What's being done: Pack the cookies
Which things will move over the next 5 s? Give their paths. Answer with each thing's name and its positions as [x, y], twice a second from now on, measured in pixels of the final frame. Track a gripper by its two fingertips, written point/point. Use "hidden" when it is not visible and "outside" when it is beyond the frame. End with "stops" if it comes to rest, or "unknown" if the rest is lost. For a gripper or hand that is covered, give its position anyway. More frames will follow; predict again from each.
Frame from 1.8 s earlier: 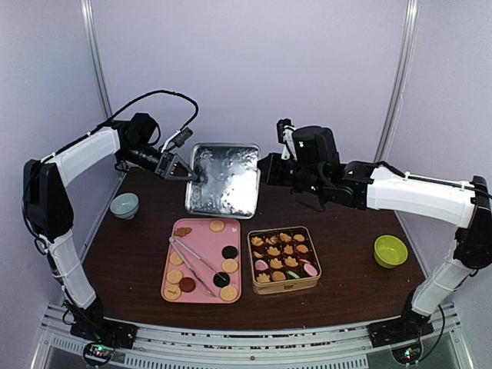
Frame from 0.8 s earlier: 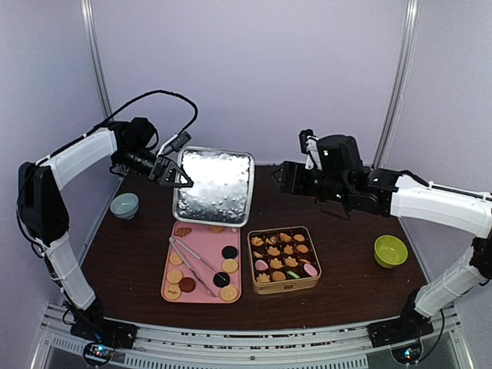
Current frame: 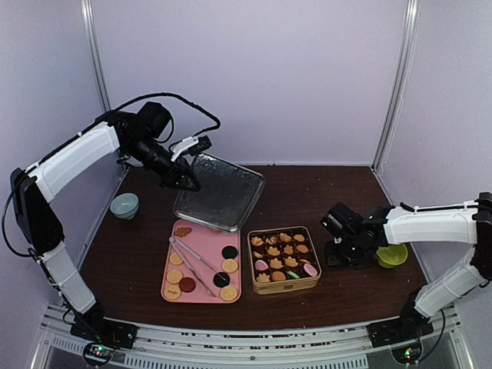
bear-print tin lid: [220, 192] [222, 193] [224, 193] [226, 194] [228, 195] [241, 209] [273, 242] [280, 253] [281, 260] [274, 264] [266, 264]
tan tin of cookies: [284, 260] [278, 261] [273, 261] [268, 262] stops
robot's left gripper: [199, 187]/[199, 189] [190, 172]/[190, 174] [189, 207]/[188, 210] [202, 187]/[202, 189] [202, 183]/[202, 185] [203, 182]/[198, 212] [194, 216]/[179, 249] [190, 231]/[178, 259] [197, 228]/[188, 254] [206, 233]/[200, 257] [220, 246]/[216, 269]
robot's right gripper: [326, 262]/[338, 261] [301, 269]/[315, 269] [313, 211]/[327, 221] [279, 202]/[287, 218] [250, 186]/[249, 200] [262, 196]/[262, 200] [299, 237]/[299, 239] [300, 243]/[307, 253] [302, 254]/[317, 260] [293, 260]/[309, 264] [283, 259]/[301, 261]

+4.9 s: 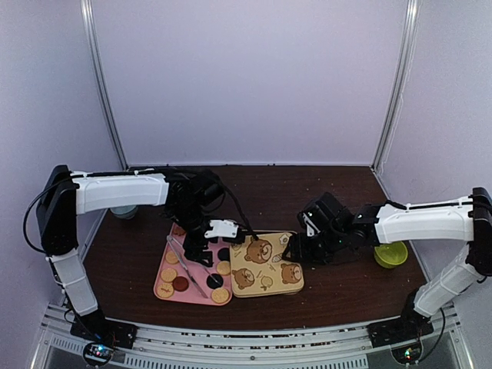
bear-print tin lid: [266, 264] [266, 263] [267, 262] [268, 262] [268, 262] [268, 262] [268, 260] [269, 251] stops
robot's left gripper: [216, 243]/[211, 266] [225, 248]/[223, 270] [231, 234]/[232, 254] [233, 221]/[235, 240] [221, 205]/[227, 224] [221, 206]/[226, 226] [219, 206]/[224, 227] [217, 211]/[223, 231] [215, 216]/[220, 236] [208, 217]/[215, 235] [165, 195]/[177, 214]
robot's right gripper: [283, 258]/[301, 260] [286, 260]/[305, 262] [283, 251]/[302, 253] [278, 246]/[296, 246] [275, 236]/[294, 232] [261, 311]/[271, 300] [265, 302]/[273, 292] [264, 292]/[273, 282] [258, 247]/[274, 243] [260, 249]/[275, 248] [276, 214]/[307, 212]

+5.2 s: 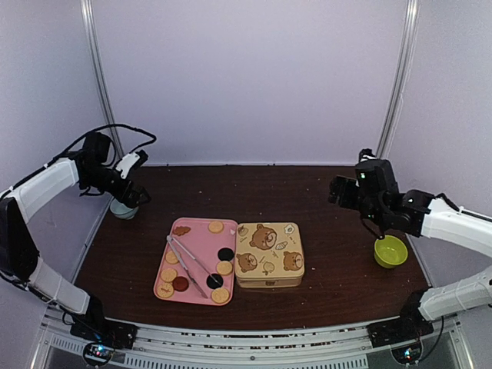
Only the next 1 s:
robot's left gripper: [134, 187]/[151, 200] [120, 200]/[142, 210] [109, 204]/[134, 210]
robot's right gripper: [329, 185]/[360, 191] [392, 193]/[420, 205] [385, 195]/[413, 205]

